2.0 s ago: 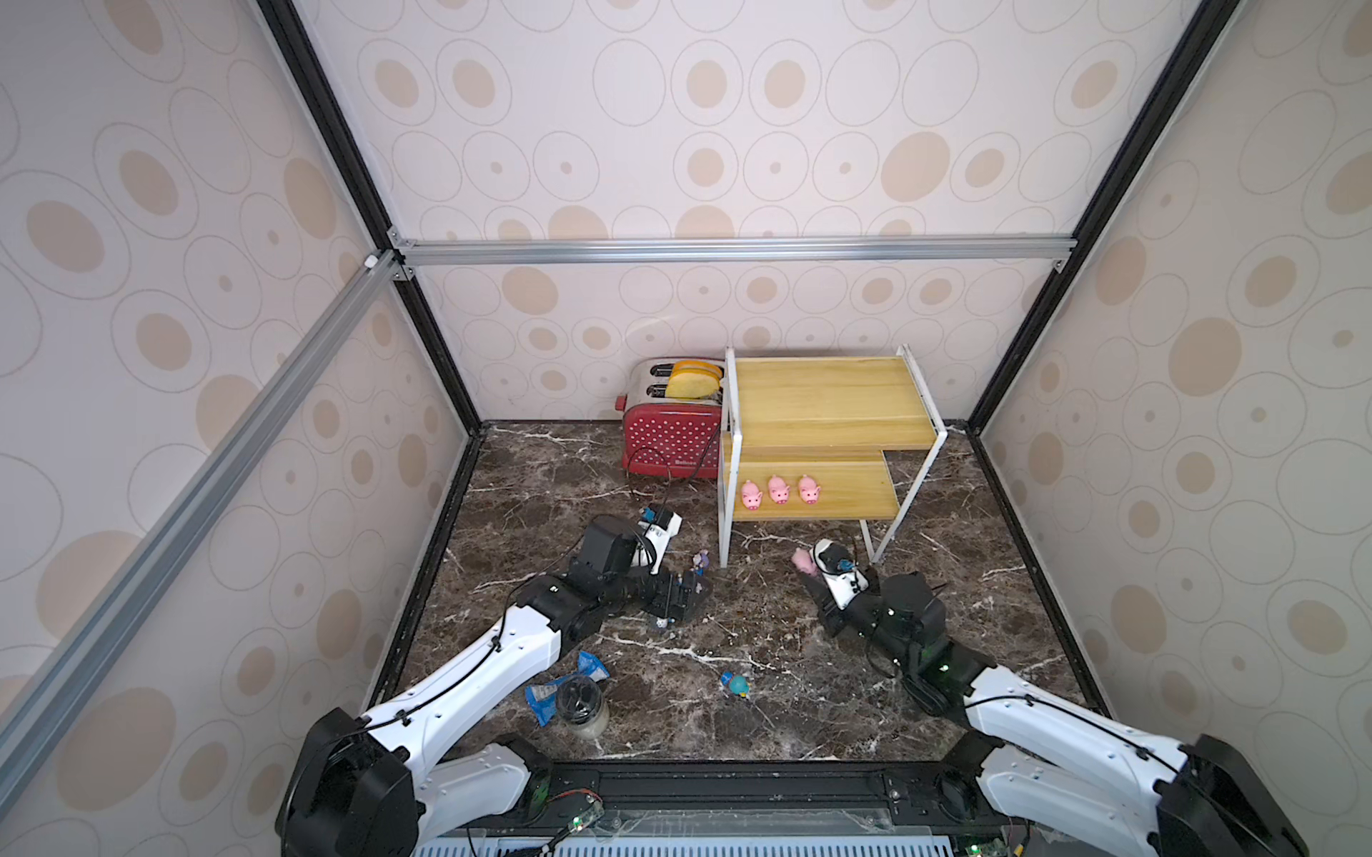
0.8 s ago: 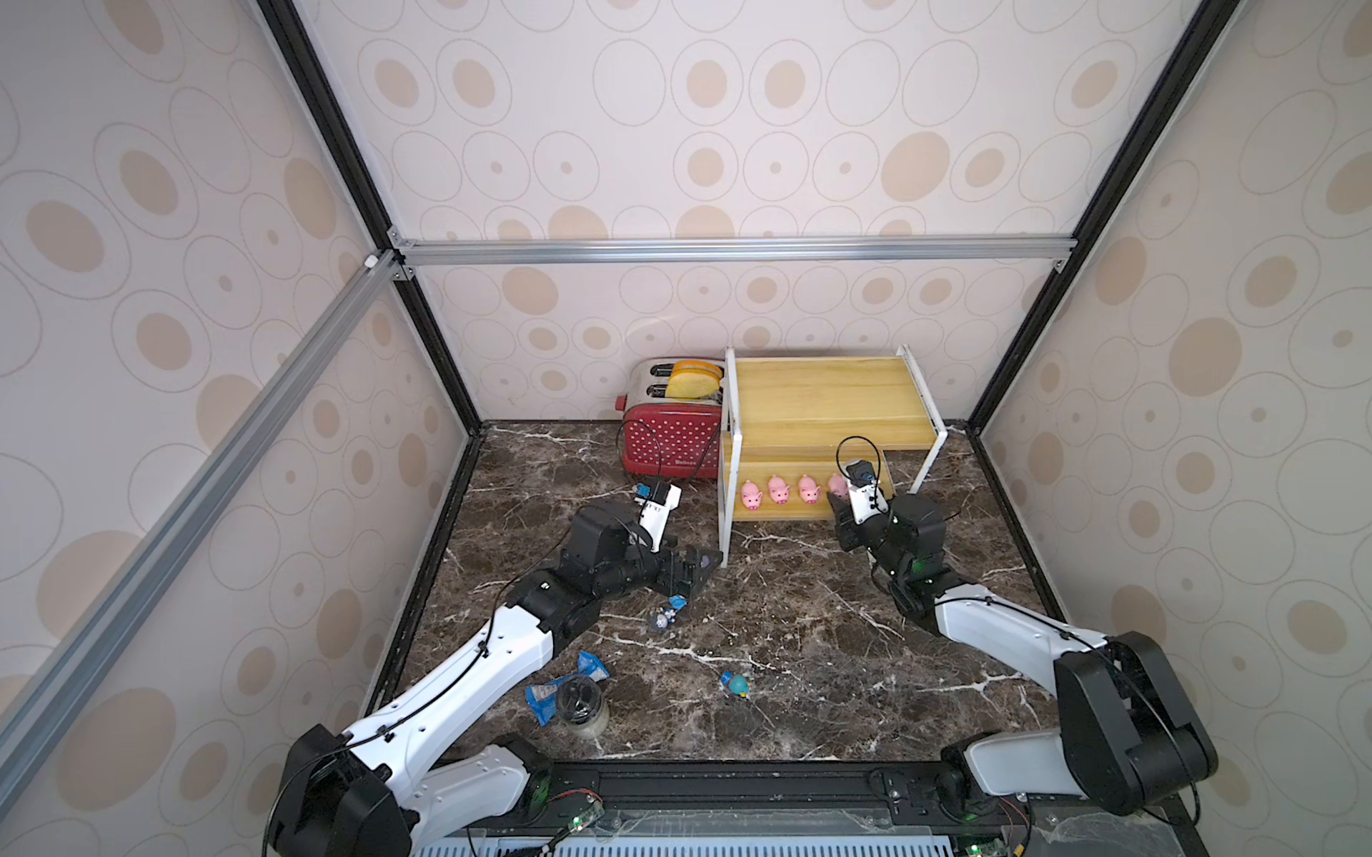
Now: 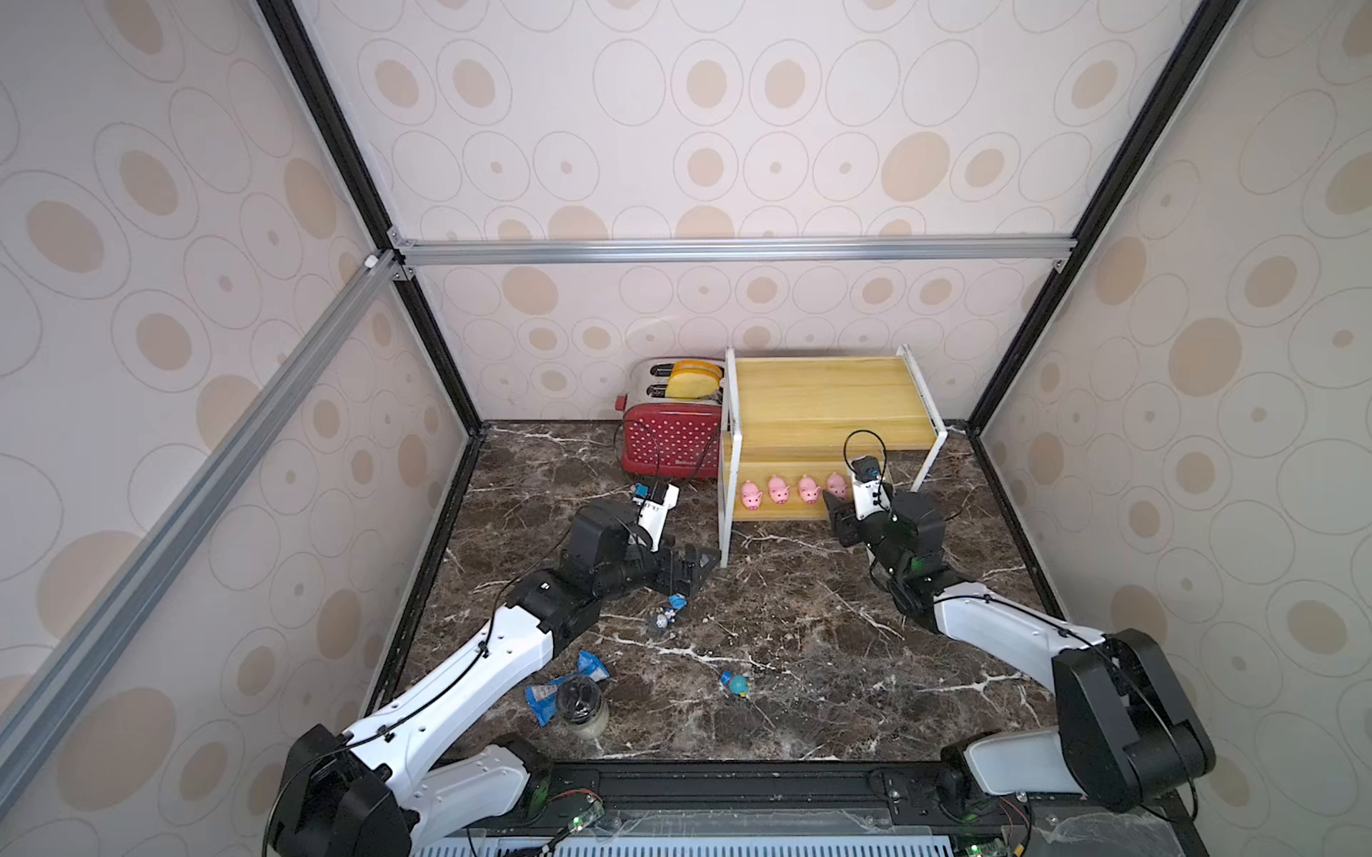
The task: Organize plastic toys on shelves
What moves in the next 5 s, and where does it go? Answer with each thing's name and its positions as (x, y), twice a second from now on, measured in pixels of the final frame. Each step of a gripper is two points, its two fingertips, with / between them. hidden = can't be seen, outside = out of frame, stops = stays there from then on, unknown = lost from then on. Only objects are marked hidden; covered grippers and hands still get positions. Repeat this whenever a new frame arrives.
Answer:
pink pig toy: hidden hidden hidden (650, 576) (650, 576) hidden hidden hidden (722, 604) stops
robot's left gripper: (680, 543)/(720, 555) (657, 550)/(702, 553) (629, 570)/(652, 565) (642, 577)/(651, 573) (653, 568)/(653, 568) (704, 602)/(704, 602) (718, 607)/(718, 607) (724, 612)/(727, 615) (722, 634)/(736, 650) (686, 599)/(728, 626) (621, 598)/(674, 606)
robot's right gripper: (824, 492)/(854, 484) (838, 521)/(878, 510) (830, 570)/(866, 557) (816, 580)/(849, 566) (806, 583)/(839, 569) (813, 594)/(847, 588) (829, 589)/(866, 585) (831, 589)/(869, 584) (828, 593)/(866, 587) (785, 617)/(810, 599) (730, 619)/(747, 596)

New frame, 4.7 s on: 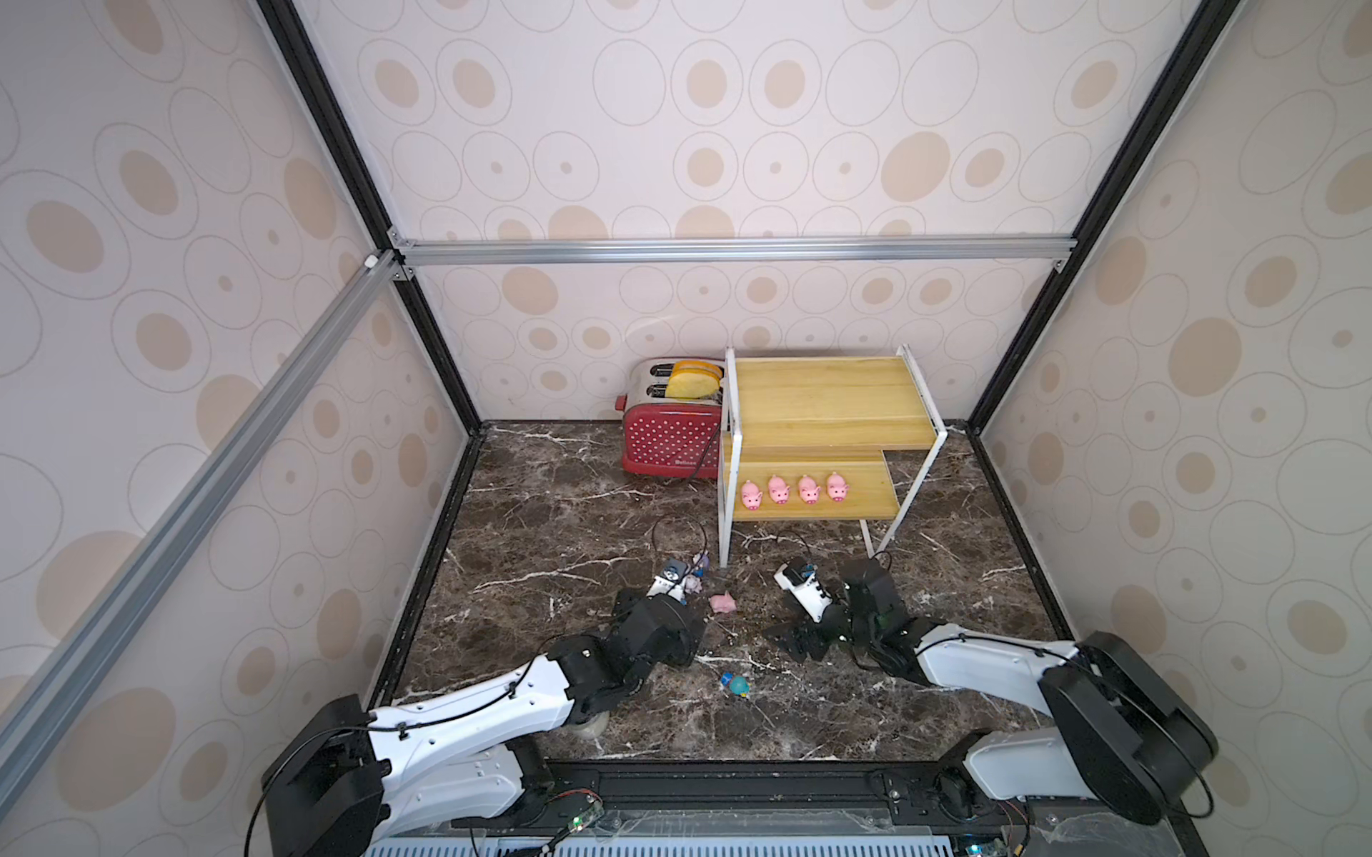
pink pig toy: (722, 604) (722, 604) (722, 606) (721, 610) (722, 612) (730, 608) (776, 586) (842, 539) (864, 500) (864, 481) (861, 479)
robot's left gripper: (650, 597)/(699, 616) (618, 599)/(672, 606) (614, 605)/(669, 611) (616, 606)/(670, 613) (619, 610)/(672, 617) (620, 611)/(674, 618) (630, 585)/(685, 594) (683, 560)/(733, 584) (707, 550)/(753, 584) stops
robot's right gripper: (764, 631)/(784, 608) (724, 604)/(744, 584) (721, 601)/(741, 582) (720, 625)/(737, 603) (719, 630)/(730, 613) (723, 615)/(726, 611) (765, 594)/(769, 590) (857, 543)/(864, 541) (861, 508)/(869, 506) (860, 487)/(870, 486) (853, 487)/(870, 485)

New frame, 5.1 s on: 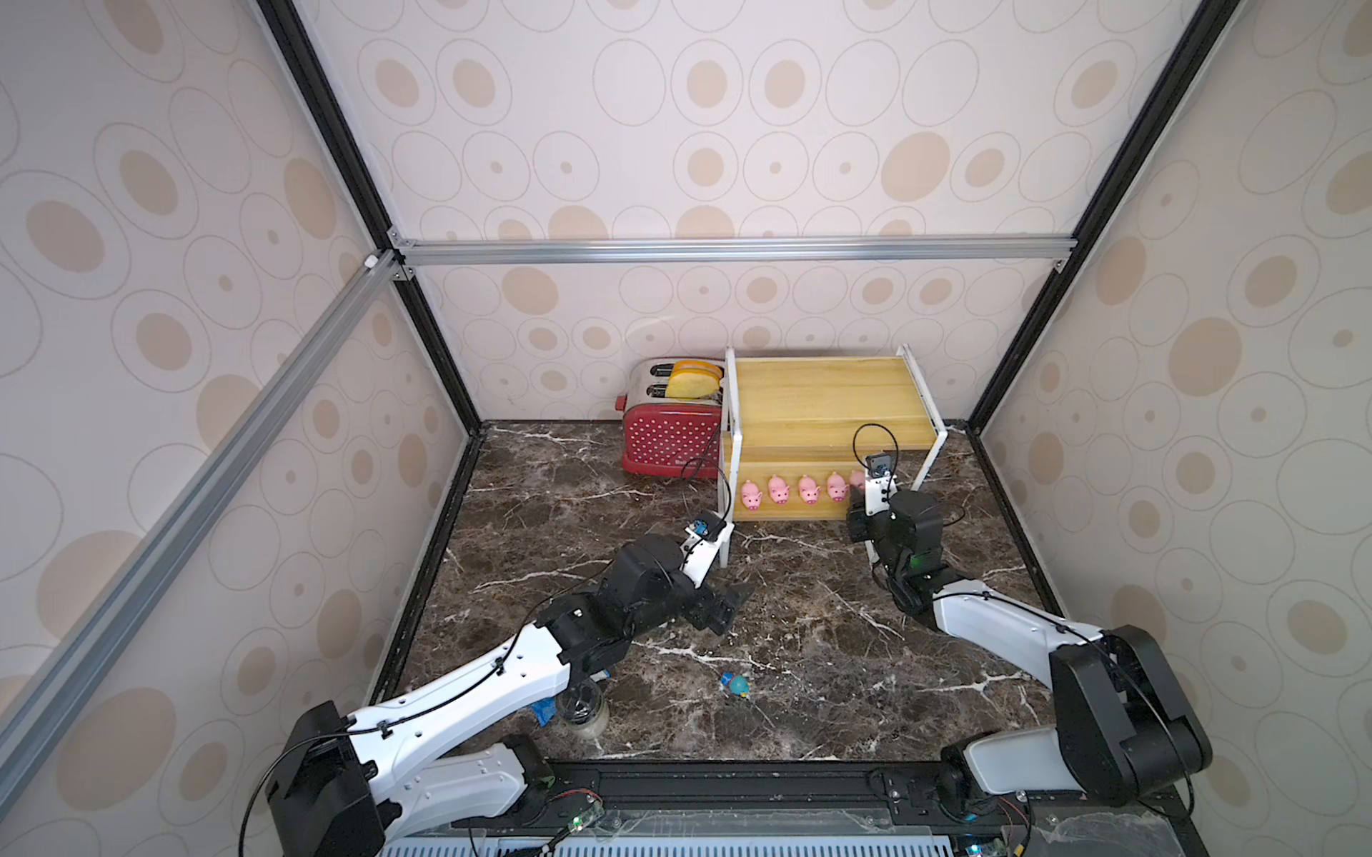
teal cat figurine: (733, 683) (733, 683) (733, 683) (733, 683) (734, 677) (738, 643) (740, 630) hidden hidden hidden (744, 555)
robot's left gripper: (707, 550)/(752, 585) (707, 550)/(752, 585) (701, 552)/(748, 584) (642, 572)/(693, 580) (616, 592)/(668, 592) (623, 596)/(672, 603) (689, 602)/(712, 647) (724, 614)/(726, 652) (737, 615)/(736, 641) (737, 626)/(737, 637) (729, 592)/(734, 601)
robot's right gripper: (852, 487)/(871, 485) (855, 489)/(885, 486) (863, 544)/(899, 542) (771, 673)/(788, 649) (738, 695)/(746, 667) (731, 652)/(737, 639) (752, 635)/(769, 607) (813, 616)/(846, 598) (824, 617)/(859, 601) (826, 617)/(861, 601) (804, 615)/(835, 593)

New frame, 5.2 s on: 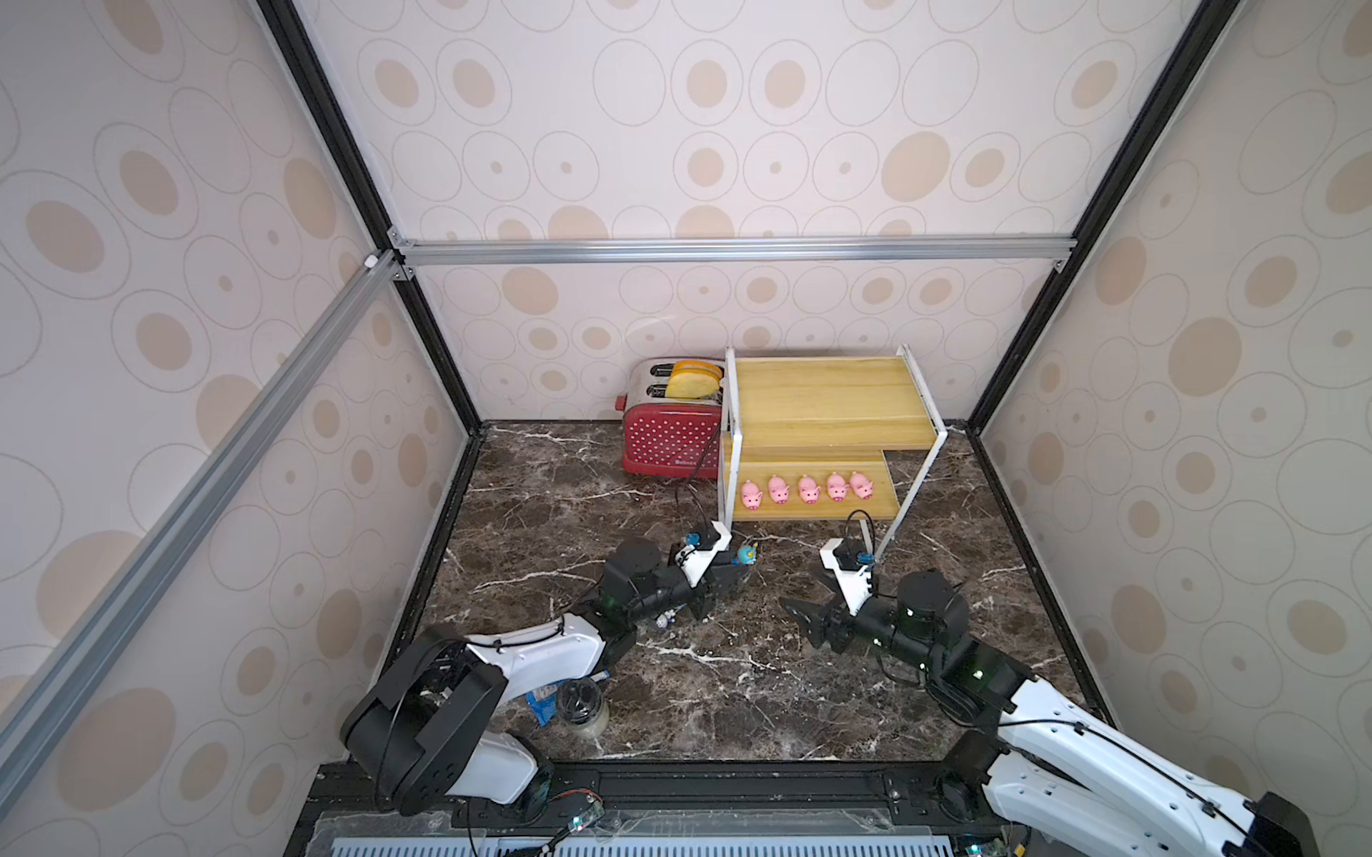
teal cat figurine: (744, 555) (752, 538) (754, 532) (757, 531) (765, 527) (826, 463) hidden hidden hidden hidden hidden
robot's left gripper: (739, 560)/(745, 569) (749, 546)/(754, 555) (753, 543)/(758, 552) (754, 541)/(759, 550) (749, 534)/(763, 560) (730, 511)/(756, 547) (700, 501)/(743, 532) (689, 514)/(734, 541) stops
robot's right gripper: (782, 597)/(809, 573) (756, 552)/(773, 536) (748, 536)/(763, 523) (748, 531)/(759, 522) (757, 530)/(767, 521) (807, 474)/(822, 463) (876, 412)/(895, 405) (886, 401)/(904, 397) (890, 396)/(908, 392) (892, 398)/(912, 396) (890, 401)/(916, 400)

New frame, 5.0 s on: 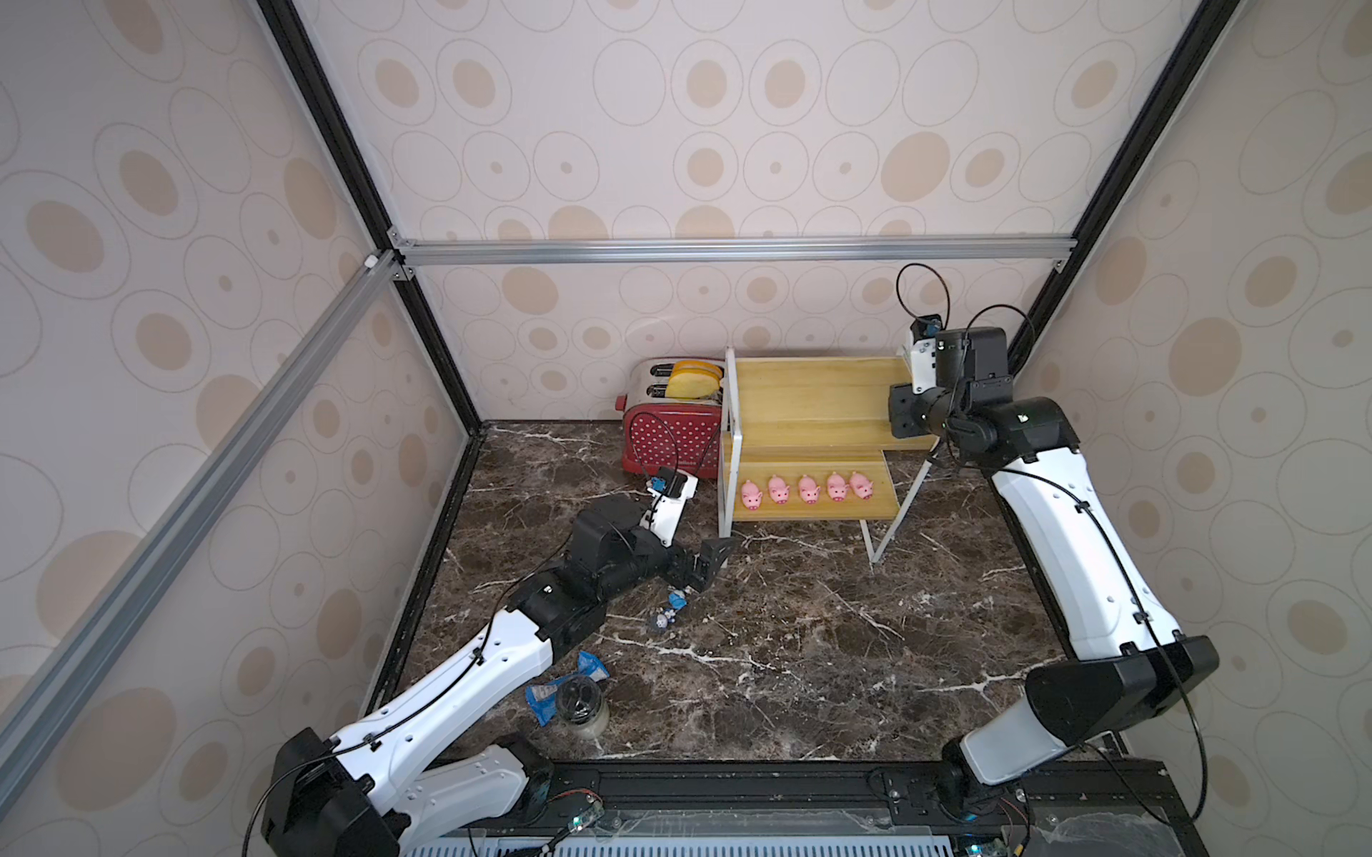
gray cat figurine: (665, 617) (665, 617) (665, 617) (667, 616) (682, 613) (703, 620) stops
robot's left gripper: (689, 515)/(734, 542) (689, 517)/(734, 544) (633, 577)/(673, 583) (634, 621)/(659, 615) (680, 614)/(681, 614) (700, 611)/(701, 611) (705, 606)/(706, 606) (709, 609)/(710, 609) stops
robot's right gripper: (890, 401)/(916, 400) (881, 398)/(923, 397) (888, 443)/(939, 432) (810, 564)/(851, 537) (792, 589)/(826, 556) (768, 636)/(784, 591) (733, 626)/(738, 590) (716, 627)/(718, 594) stops

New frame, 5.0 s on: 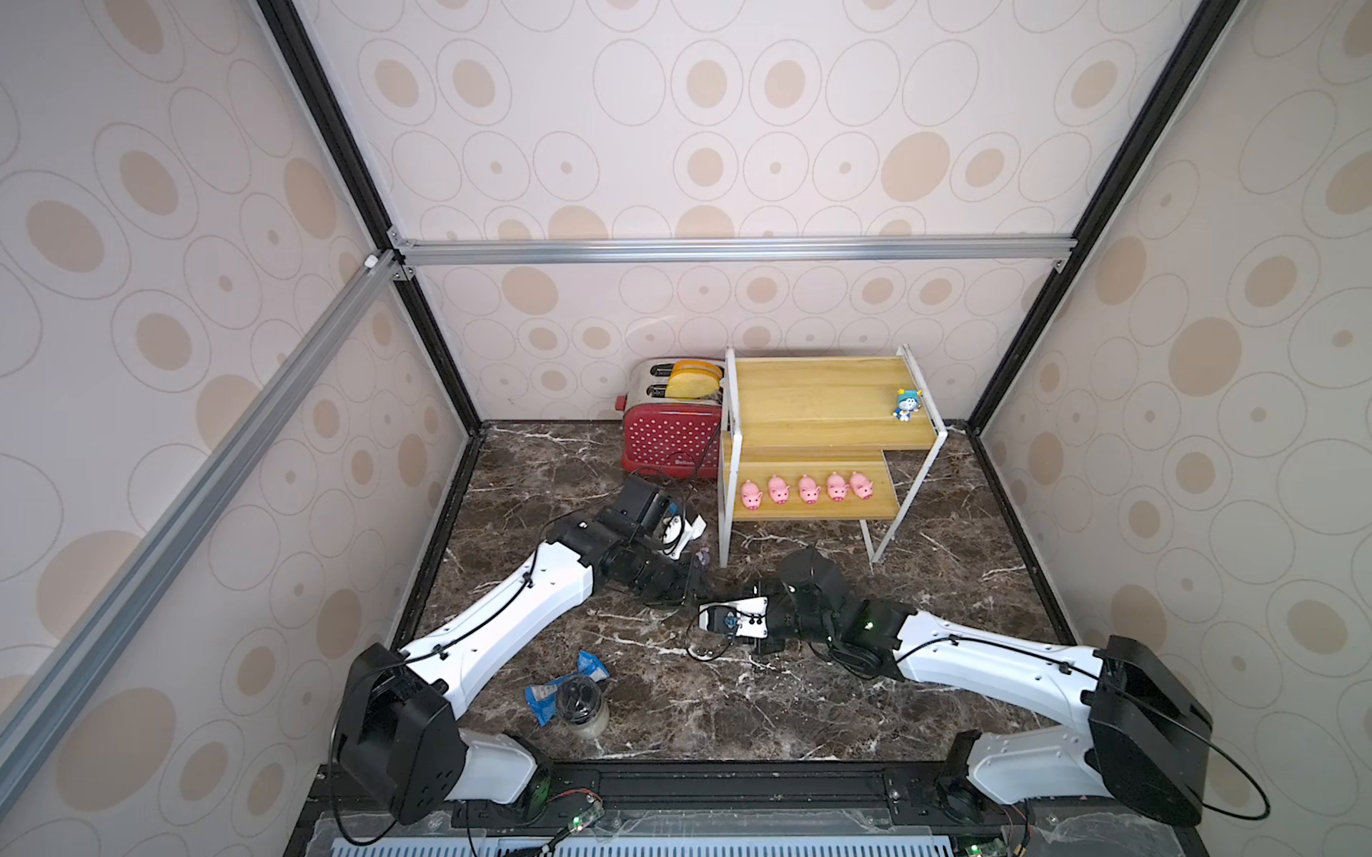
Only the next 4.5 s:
gray cat figurine: (705, 617) (741, 548) (800, 453) (835, 419) (843, 416) (843, 417) (844, 416) (852, 412) (863, 409) (868, 409)
robot's left gripper: (710, 602)/(717, 601) (654, 537)/(687, 545) (661, 516)/(698, 536) (668, 526)/(703, 553) (669, 535)/(703, 566) stops
robot's right gripper: (715, 621)/(716, 602) (740, 570)/(748, 552) (800, 457)/(814, 446) (827, 425)/(844, 419) (828, 423)/(847, 417) (828, 428)/(849, 422) (828, 429)/(851, 422) (838, 423)/(856, 418) (853, 419)/(872, 416) (852, 421)/(880, 417)

